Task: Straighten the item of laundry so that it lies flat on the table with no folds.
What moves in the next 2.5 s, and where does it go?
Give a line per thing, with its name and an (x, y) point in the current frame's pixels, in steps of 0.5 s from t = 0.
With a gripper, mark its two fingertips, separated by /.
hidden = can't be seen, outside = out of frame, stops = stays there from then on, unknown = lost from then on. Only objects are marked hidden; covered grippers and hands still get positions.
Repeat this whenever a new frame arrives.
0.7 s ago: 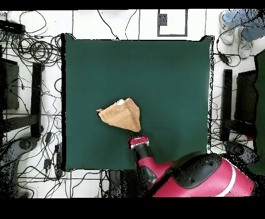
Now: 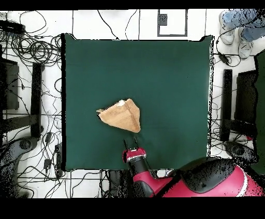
robot gripper: (124, 140)/(135, 137) (123, 142)/(134, 140) (125, 141)/(136, 139) (126, 140)/(137, 138) (126, 140)/(137, 138) (126, 146)/(137, 144)

